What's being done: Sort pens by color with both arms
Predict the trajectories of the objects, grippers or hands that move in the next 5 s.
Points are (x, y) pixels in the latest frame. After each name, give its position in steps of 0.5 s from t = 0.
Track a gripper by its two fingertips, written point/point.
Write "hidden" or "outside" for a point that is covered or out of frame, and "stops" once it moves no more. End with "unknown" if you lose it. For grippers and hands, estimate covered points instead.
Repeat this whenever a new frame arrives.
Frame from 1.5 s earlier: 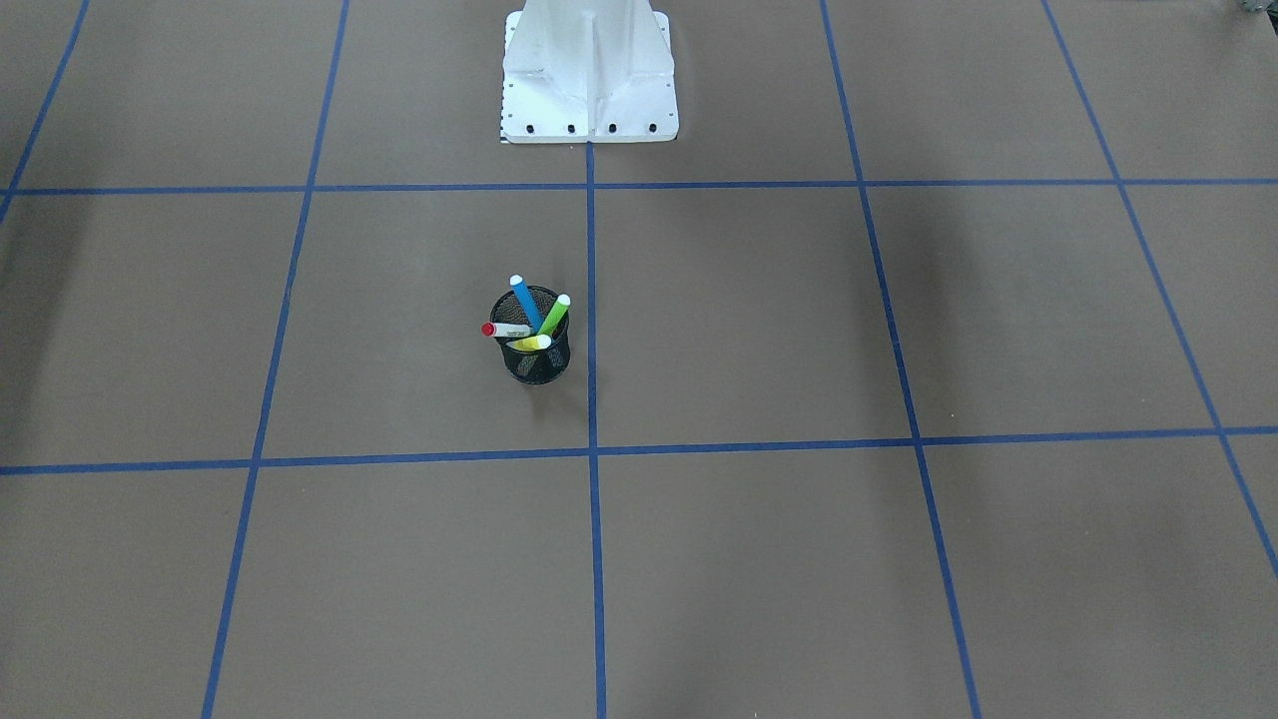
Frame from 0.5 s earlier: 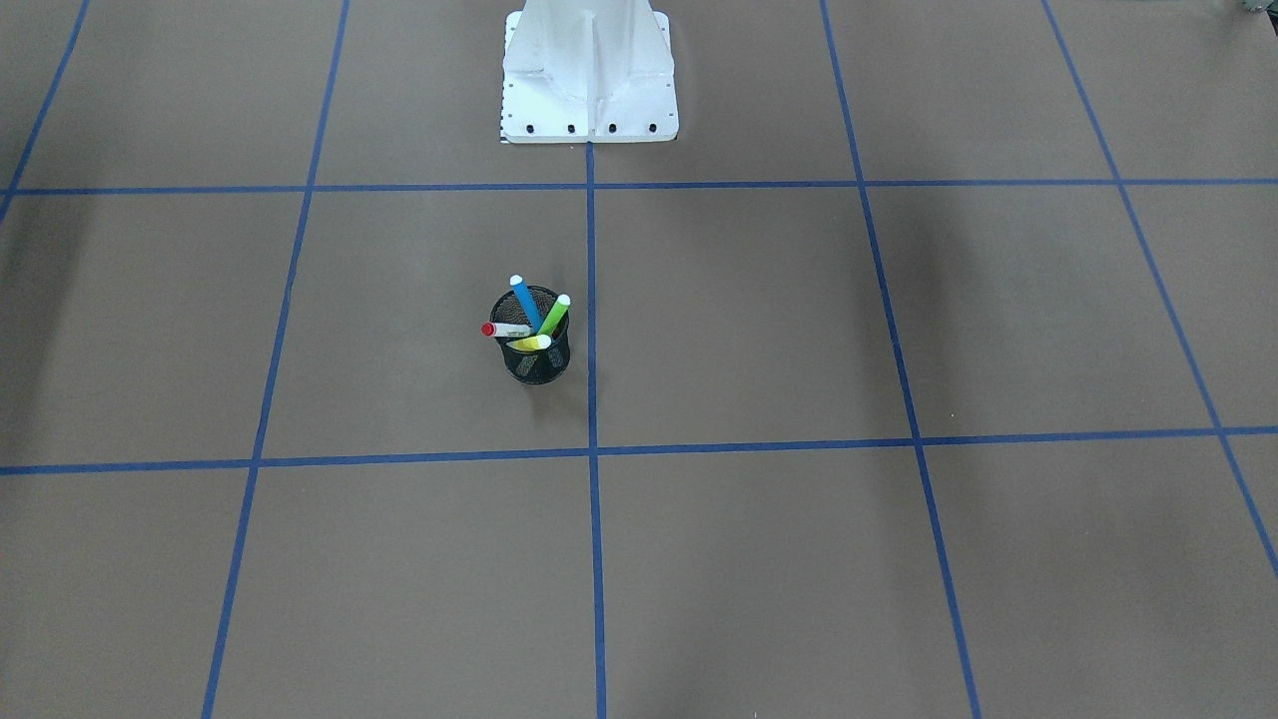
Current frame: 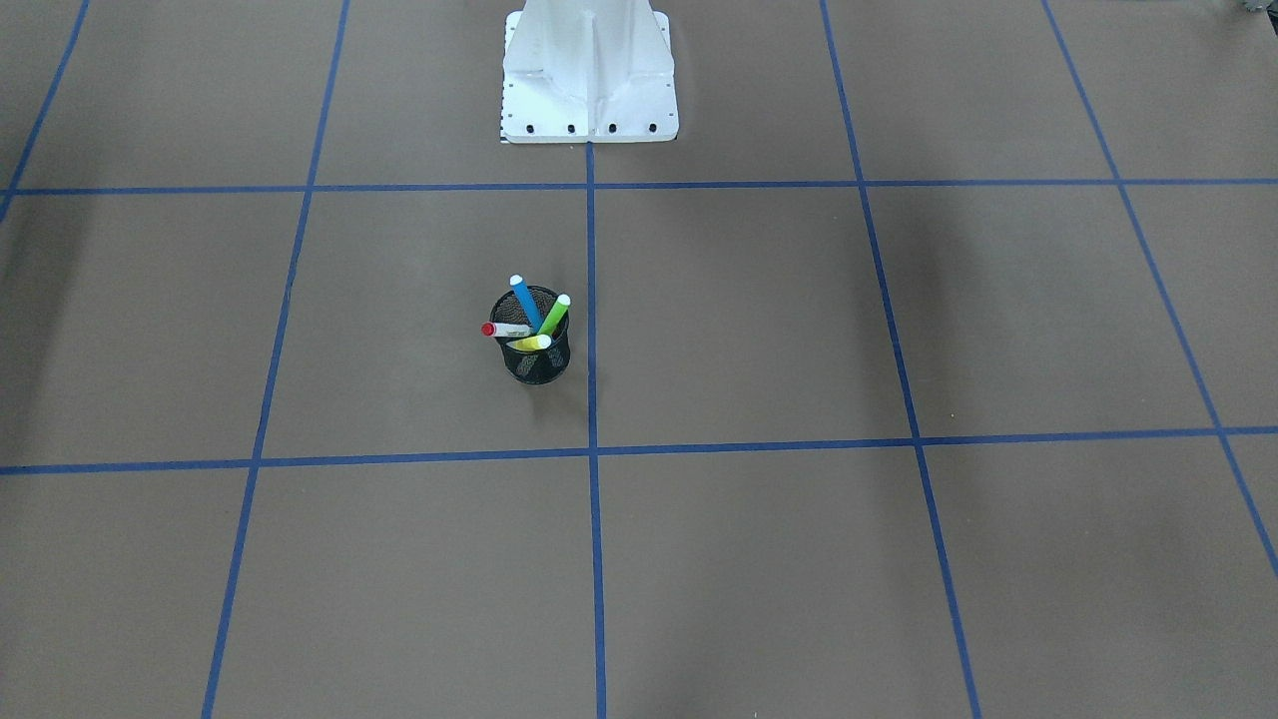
robot's left gripper: outside outside outside outside outside outside outside outside/(1245, 312) (1262, 353)/(1188, 331) (1259, 360)/(1183, 338) (1258, 361)/(1181, 340)
robot's right gripper: outside outside outside outside outside (159, 304)/(74, 324) (352, 256)/(268, 276) (450, 222)/(368, 243) (552, 221)/(473, 244) (572, 248)/(498, 273) (548, 253)/(478, 282)

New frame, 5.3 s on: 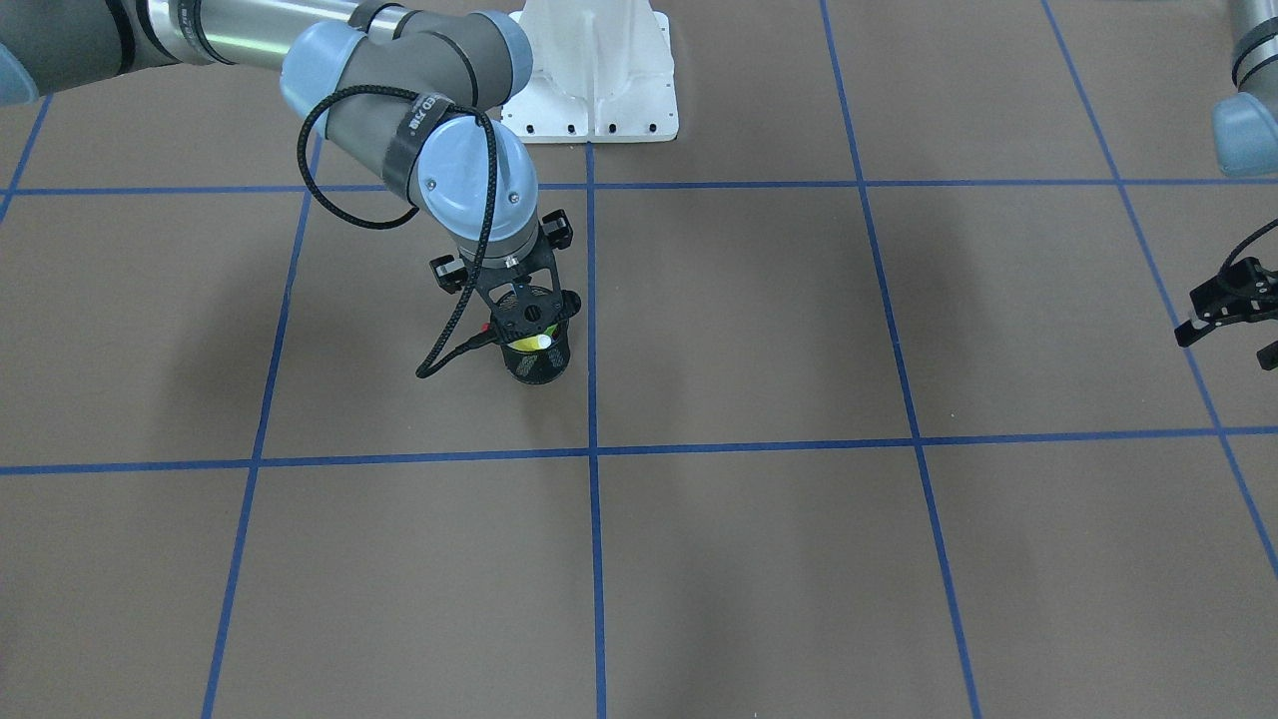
blue pen: (531, 320) (531, 320) (531, 320) (531, 320) (533, 320) (534, 320) (535, 320) (531, 274) (519, 282) (502, 319) (486, 445)
robot's right gripper: (541, 255)/(479, 281) (540, 266)/(492, 285) (536, 274)/(501, 288) (529, 283)/(499, 294) (532, 284)/(502, 295) (534, 284)/(517, 291) (531, 286)/(517, 292) (527, 240)/(512, 245) (508, 160)/(492, 167) (491, 227)/(472, 233) (493, 434)/(472, 436)

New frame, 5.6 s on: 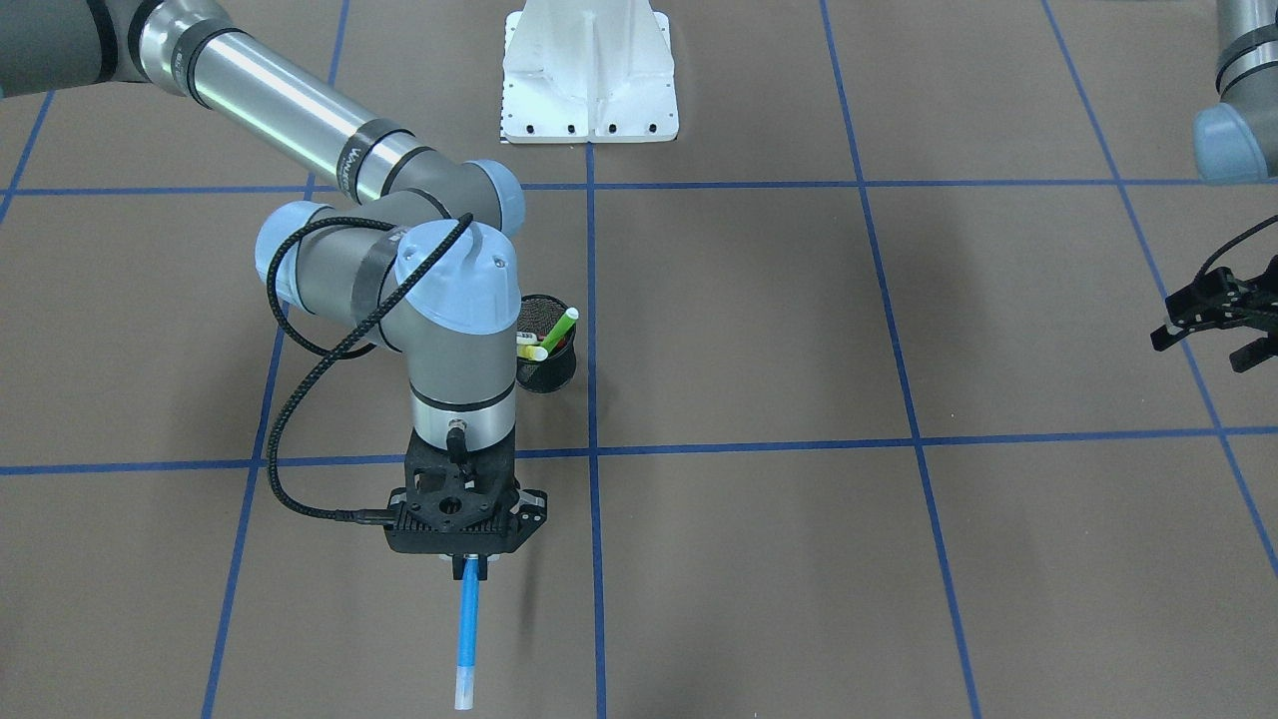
blue pen: (467, 633) (503, 602) (536, 573) (544, 573) (552, 573) stops
robot's left gripper: (1230, 364)/(1156, 344) (1230, 372)/(1156, 352) (1230, 376)/(1157, 356) (1230, 377)/(1157, 357) (1225, 395)/(1148, 373) (1069, 418)/(989, 389) (847, 368)/(769, 319) (679, 328)/(607, 271) (576, 304)/(499, 250) (473, 308)/(398, 258) (468, 327)/(400, 278)
robot's right gripper: (481, 572)/(462, 572) (525, 543)/(509, 544) (541, 526)/(525, 527) (555, 523)/(532, 525) (573, 528)/(487, 538) (451, 574)/(351, 580) (313, 579)/(207, 588) (252, 571)/(146, 582) (200, 560)/(97, 569) (150, 558)/(48, 567) (61, 542)/outside

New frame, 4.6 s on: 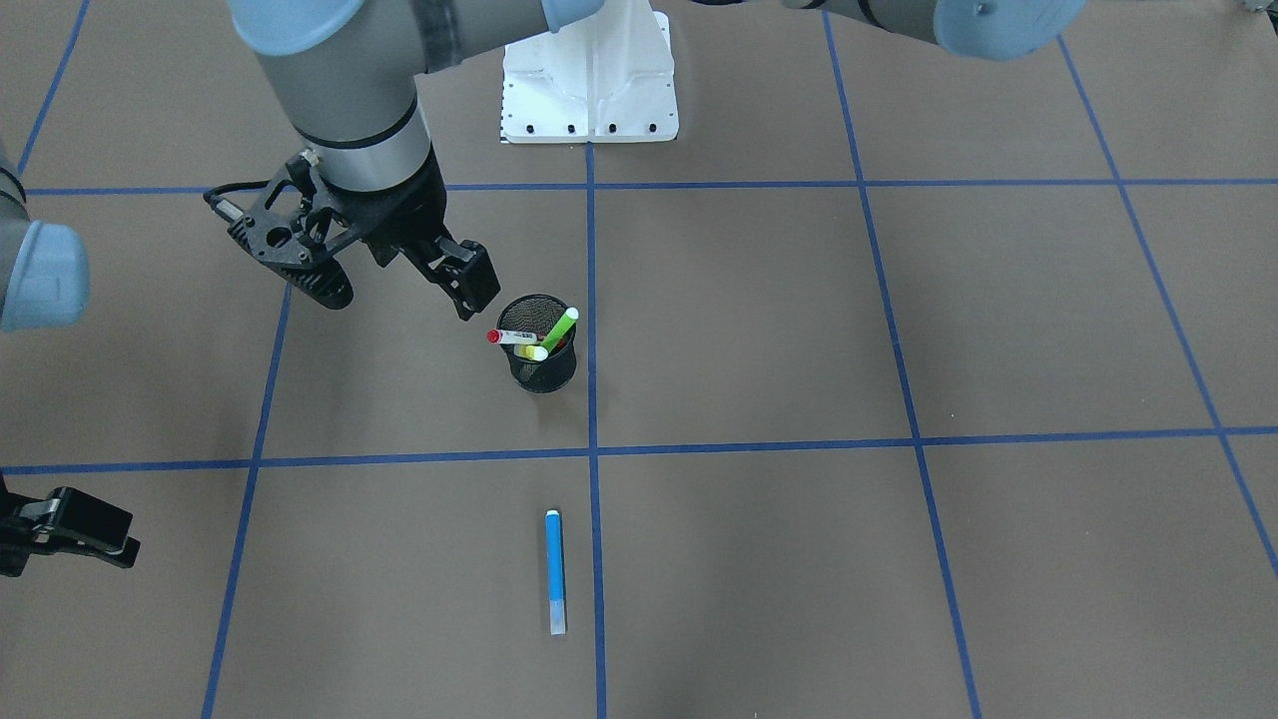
robot's left gripper: (468, 313)/(394, 264) (475, 331)/(411, 282) (508, 342)/(447, 295) (521, 327)/(463, 284) (515, 322)/(462, 280) (515, 340)/(463, 297) (515, 347)/(464, 306) (517, 345)/(471, 310) (518, 341)/(477, 311) (512, 345)/(477, 319) (512, 349)/(478, 325)
robot's right gripper: (128, 555)/(27, 563) (42, 536)/outside outside stops

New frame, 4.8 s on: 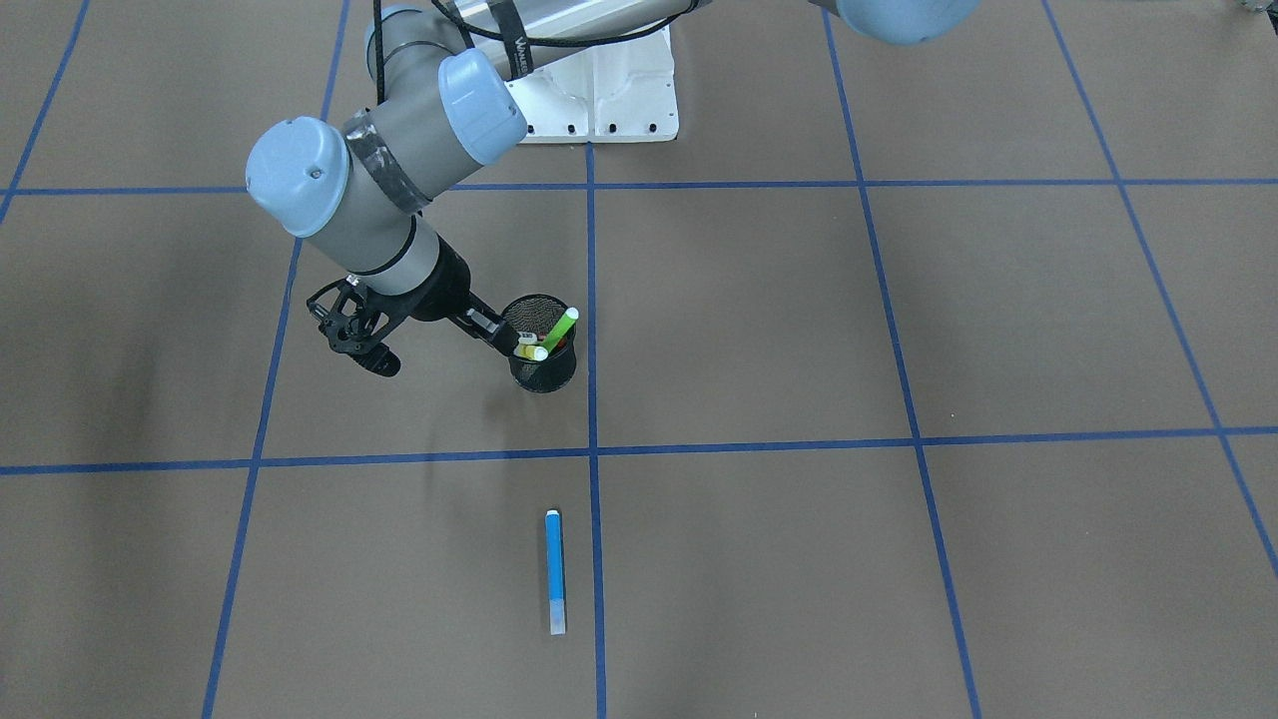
white marker with red cap: (529, 342) (529, 342) (525, 336) (517, 327) (510, 318) (516, 331) (531, 363) (565, 444) (600, 525) (626, 584) (628, 587)
robot's left gripper: (511, 348)/(476, 323) (512, 348)/(480, 328) (506, 342)/(489, 332) (503, 335)/(492, 329) (489, 325)/(478, 320) (496, 332)/(483, 327) (509, 359)/(493, 353) (551, 476)/(532, 472) (588, 554)/(567, 554) (646, 551)/(628, 554) (655, 549)/(640, 553)

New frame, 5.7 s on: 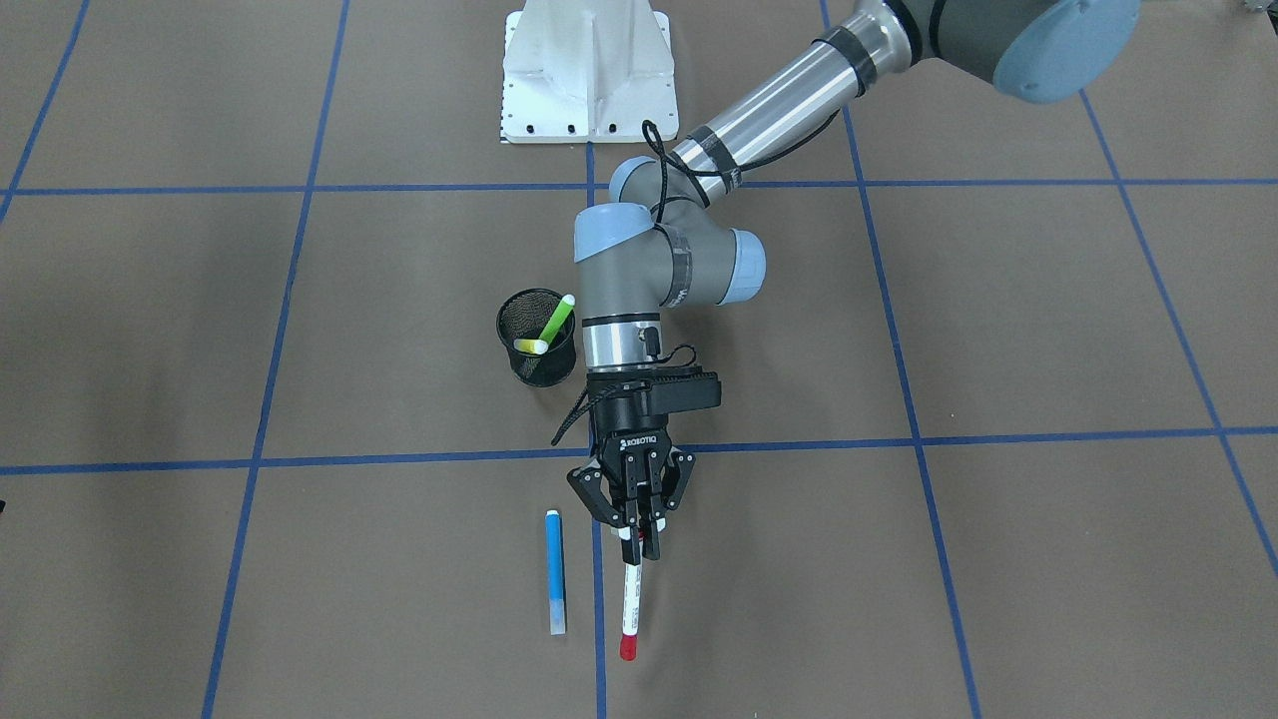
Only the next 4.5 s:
white marker with red cap: (631, 591) (603, 590) (591, 583) stops
robot's left gripper: (648, 560)/(633, 564) (612, 559)/(598, 563) (608, 562)/(594, 566) (619, 543)/(557, 557) (605, 549)/(512, 555) (721, 568)/(623, 574) (899, 571)/(804, 571) (944, 573)/(847, 572) (949, 572)/(853, 571) (957, 571)/(863, 571)
robot's right gripper: outside outside outside outside (10, 508)/outside (33, 492)/outside (167, 443)/(79, 454) (313, 382)/(244, 360) (447, 318)/(383, 290) (526, 299)/(469, 260)

